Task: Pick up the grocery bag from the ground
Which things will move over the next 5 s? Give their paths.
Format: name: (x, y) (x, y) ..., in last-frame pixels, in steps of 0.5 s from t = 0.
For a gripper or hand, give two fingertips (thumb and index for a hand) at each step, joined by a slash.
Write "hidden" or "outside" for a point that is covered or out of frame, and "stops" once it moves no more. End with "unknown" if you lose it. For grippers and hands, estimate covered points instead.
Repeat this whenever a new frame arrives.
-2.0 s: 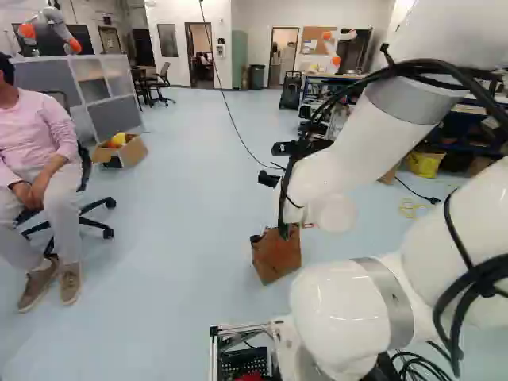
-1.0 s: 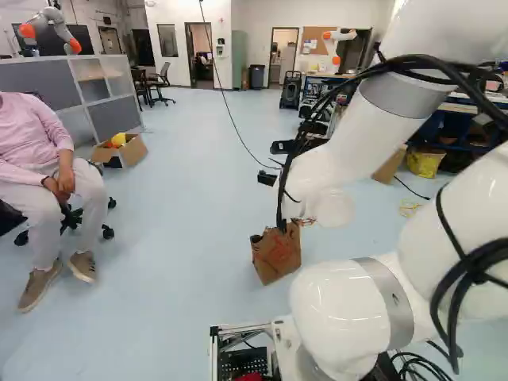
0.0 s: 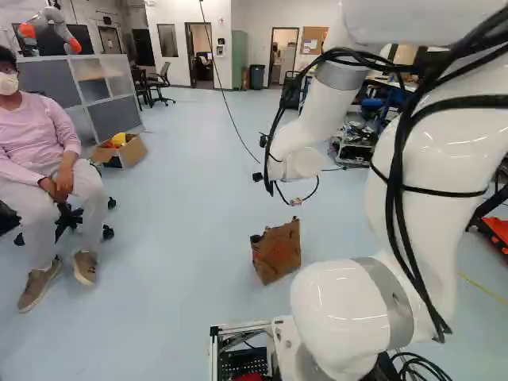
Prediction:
human hand on the left: (58, 189)/(62, 201) (55, 189)/(59, 200) (55, 189)/(59, 200) (57, 189)/(61, 199) (58, 189)/(63, 201) (26, 175)/(29, 183) (10, 177)/(6, 189) stops
human hand on the right: (56, 187)/(61, 198) (54, 187)/(58, 198) (53, 187)/(58, 197) (56, 186)/(60, 197) (56, 187)/(62, 198) (40, 177)/(44, 186) (18, 183)/(19, 193) (12, 184)/(13, 195) (11, 185)/(11, 195) (13, 186)/(13, 196) (21, 188)/(20, 197)
robot's right gripper: (257, 180)/(286, 178) (262, 180)/(290, 179) (267, 179)/(293, 179) (268, 182)/(292, 193) (269, 182)/(288, 198) (267, 185)/(285, 199) (279, 190)/(295, 205) (281, 201)/(296, 216) (280, 209)/(295, 224) (279, 218)/(293, 233) (278, 226)/(291, 241)

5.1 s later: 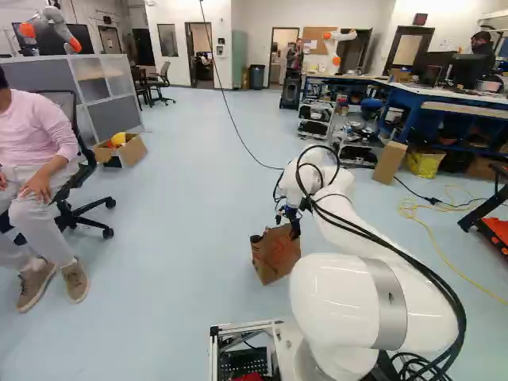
brown paper grocery bag: (276, 252) (276, 252) (276, 252) (276, 252) (277, 251) (279, 246) (281, 239) (283, 230) (287, 217) (291, 202) (296, 187)
human hand on the left: (7, 179)/(4, 190) (10, 177)/(8, 186) (12, 177)/(9, 185) (13, 177)/(11, 186) (14, 178)/(14, 187) (19, 178)/(20, 186) (23, 178)/(24, 185) (25, 177)/(27, 185) stops
human hand on the right: (22, 188)/(21, 198) (23, 186)/(22, 196) (23, 185)/(22, 195) (27, 184)/(28, 192) (32, 182)/(35, 190) (41, 180)/(44, 189) (49, 178)/(51, 187) (54, 175)/(57, 184) stops
robot's right gripper: (277, 226)/(291, 242) (277, 227)/(291, 242) (277, 227)/(291, 242) (280, 232)/(287, 240) (283, 234)/(284, 235) (283, 230)/(284, 231) (284, 224)/(285, 225) (287, 213)/(288, 214) (291, 200)/(291, 201) (295, 186)/(295, 187) (299, 170)/(300, 171)

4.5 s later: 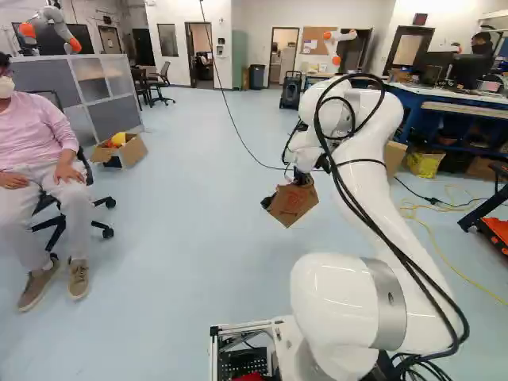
brown paper grocery bag: (291, 202) (296, 187) (302, 171) (306, 162) (307, 165) (304, 167) (302, 168) (296, 172) (285, 181) (276, 191) (273, 199)
human hand on the right: (55, 175)/(58, 184) (55, 175)/(58, 184) (55, 175)/(58, 184) (55, 175)/(58, 184) (55, 175)/(58, 184) (55, 175)/(58, 184) (55, 175)/(58, 184) (54, 175)/(58, 184) (54, 176)/(58, 185) (51, 178)/(54, 187) (46, 181)/(47, 190)
robot's right gripper: (295, 186)/(295, 187) (299, 170)/(300, 171) (305, 153)/(306, 154) (311, 139)/(312, 140) (312, 142)/(313, 143) (311, 143)/(312, 144) (306, 144)/(307, 145) (299, 147)/(300, 148) (289, 154)/(291, 155) (282, 163)/(284, 163) (278, 169)/(280, 169)

